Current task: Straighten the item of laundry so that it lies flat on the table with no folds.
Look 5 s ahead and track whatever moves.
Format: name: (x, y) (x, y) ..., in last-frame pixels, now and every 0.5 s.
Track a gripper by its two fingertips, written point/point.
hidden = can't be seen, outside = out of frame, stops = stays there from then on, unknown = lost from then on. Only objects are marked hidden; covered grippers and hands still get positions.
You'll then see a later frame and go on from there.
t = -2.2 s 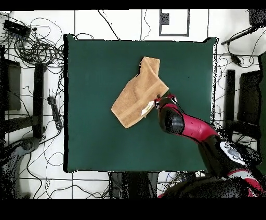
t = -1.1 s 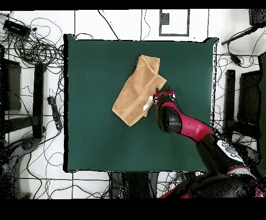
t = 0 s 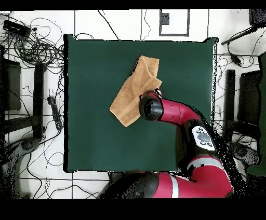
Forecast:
gripper: (147, 94)/(154, 91) (150, 94)/(157, 91) (150, 94)/(157, 91) (150, 95)/(158, 92) (153, 98)/(160, 95) (153, 98)/(160, 95) (155, 98)/(163, 95) (156, 97)/(164, 95) (153, 97)/(160, 95) (142, 101)/(149, 98) (142, 101)/(149, 98)

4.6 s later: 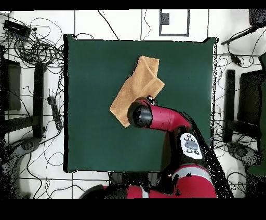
gripper: (141, 101)/(148, 98) (144, 101)/(151, 98) (149, 101)/(156, 99) (149, 101)/(157, 98) (149, 101)/(157, 98) (150, 101)/(158, 99) (161, 106)/(168, 105) (165, 108)/(172, 107) (165, 108)/(173, 108) (167, 106)/(175, 106) (162, 100)/(170, 100)

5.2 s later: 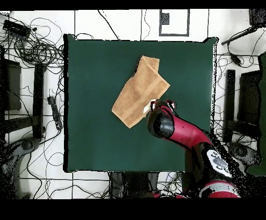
gripper: (159, 100)/(167, 99) (153, 99)/(161, 98) (146, 95)/(154, 94) (139, 92)/(147, 90) (141, 91)/(149, 89) (147, 90)/(155, 88) (151, 91)/(158, 89) (151, 92)/(159, 90) (152, 96)/(160, 94) stops

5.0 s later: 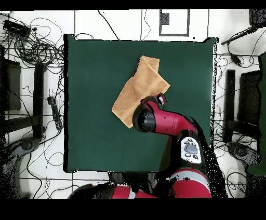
gripper: (152, 96)/(160, 94) (150, 98)/(157, 95) (147, 97)/(154, 95) (147, 97)/(154, 95) (148, 101)/(155, 99) (149, 108)/(156, 106) (148, 108)/(155, 106) (148, 107)/(156, 105) stops

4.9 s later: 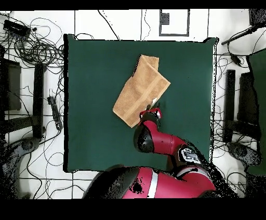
tan towel: (141, 92) (141, 92) (141, 92) (141, 92) (146, 95) (154, 100) (159, 103) (163, 106) (170, 117) (171, 127) (172, 134)
gripper: (150, 106)/(157, 104) (151, 106)/(153, 105) (152, 105)/(152, 105) (152, 105)/(152, 105) (155, 107)/(155, 107) (174, 115)/(174, 115) (177, 119)/(177, 119) (177, 130)/(177, 130) (179, 144)/(179, 144) (177, 156)/(177, 156) (179, 164)/(179, 164)

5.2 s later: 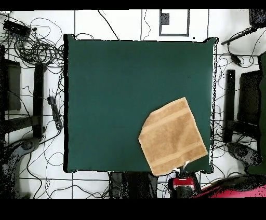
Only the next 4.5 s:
tan towel: (172, 137) (173, 140) (174, 141) (174, 142) (174, 142) (174, 142) (173, 144) (171, 150) (171, 155) (171, 155)
gripper: (182, 168)/(182, 168) (184, 170)/(184, 170) (185, 172)/(185, 172) (184, 172)/(184, 172) (183, 172)/(183, 172) (182, 172)/(182, 172) (181, 175)/(181, 175) (177, 187)/(177, 187) (177, 189)/(177, 189) (178, 189)/(178, 189)

